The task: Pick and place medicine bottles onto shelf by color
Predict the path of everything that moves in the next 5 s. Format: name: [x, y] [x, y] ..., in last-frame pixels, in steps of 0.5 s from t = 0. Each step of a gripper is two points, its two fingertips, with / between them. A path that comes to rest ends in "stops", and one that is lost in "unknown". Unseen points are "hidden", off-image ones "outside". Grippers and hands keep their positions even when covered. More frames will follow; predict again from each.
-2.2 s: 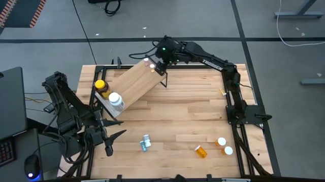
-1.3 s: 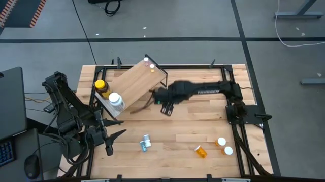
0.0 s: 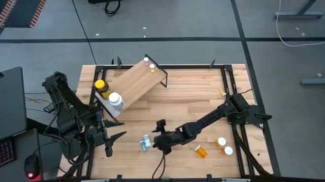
small white medicine bottle: [147, 141] [147, 141] [147, 141] [147, 141] [147, 141] [146, 141] [152, 137] hidden hidden hidden hidden
robot's right gripper: [154, 141]/[152, 132] [153, 146]/[149, 138] [150, 148]/[146, 140] [146, 151]/[143, 142] [147, 149]/[145, 141] [146, 152]/[144, 144] [154, 145]/[152, 137] [166, 129]/[165, 120] [199, 132]/[197, 124] [201, 143]/[199, 135] [200, 143]/[200, 135]

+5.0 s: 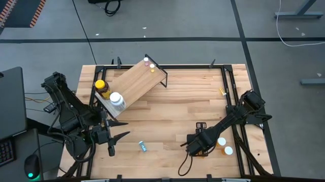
small white medicine bottle: hidden hidden hidden hidden [157, 111] [151, 97] [157, 86] [161, 78] [159, 77] stops
robot's right gripper: [200, 143]/[200, 135] [201, 141]/[203, 134] [201, 139]/[202, 134] [188, 133]/[189, 127] [148, 113]/[149, 107] [149, 91]/[152, 86] [158, 81]/[161, 77] [156, 78]/[159, 73] [155, 77]/[157, 73] stops

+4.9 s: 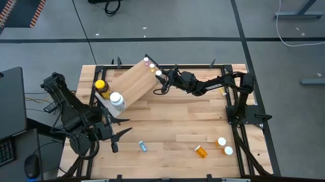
robot's right gripper: [156, 75]/[158, 71] [156, 75]/[158, 71] [155, 76]/[158, 72] [156, 75]/[159, 70] [156, 76]/[159, 70] [155, 75]/[159, 68] [153, 78]/[158, 69] [151, 86]/[157, 77] [150, 106]/[153, 96] [153, 122]/[155, 112] [149, 144]/[150, 134]

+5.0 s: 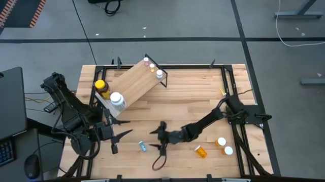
robot's left gripper: [131, 122]/[133, 130] [132, 127]/[133, 135] [130, 129]/[131, 138] stops
robot's right gripper: [149, 144]/[150, 134] [139, 153]/[141, 142] [141, 149]/[145, 139] [142, 147]/[145, 138] [141, 148]/[143, 139] [141, 147]/[143, 138] [140, 144]/[142, 135] [140, 142]/[142, 134] [141, 141]/[142, 135] [139, 141]/[140, 136] [142, 143]/[143, 138]

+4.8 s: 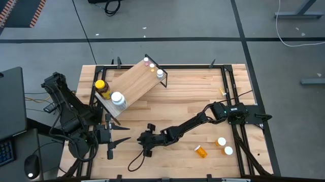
robot's right gripper: [139, 143]/[140, 138] [142, 143]/[143, 137] [141, 142]/[142, 137] [142, 143]/[142, 138] [142, 142]/[142, 138] [142, 142]/[143, 138] [142, 143]/[143, 139] [141, 143]/[142, 139] [139, 144]/[140, 140] [136, 148]/[136, 143] [134, 148]/[135, 143]

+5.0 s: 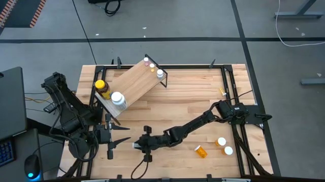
robot's left gripper: [130, 129]/[131, 137] [130, 129]/[131, 137] [125, 137]/[124, 146] [115, 147]/[114, 156] [122, 137]/[122, 145] [129, 142]/[128, 150] stops
robot's right gripper: [135, 148]/[135, 143] [133, 148]/[133, 143] [132, 148]/[132, 143] [129, 146]/[129, 140] [130, 149]/[129, 144] [128, 149]/[128, 143] [129, 149]/[129, 143] [130, 151]/[130, 145] stops

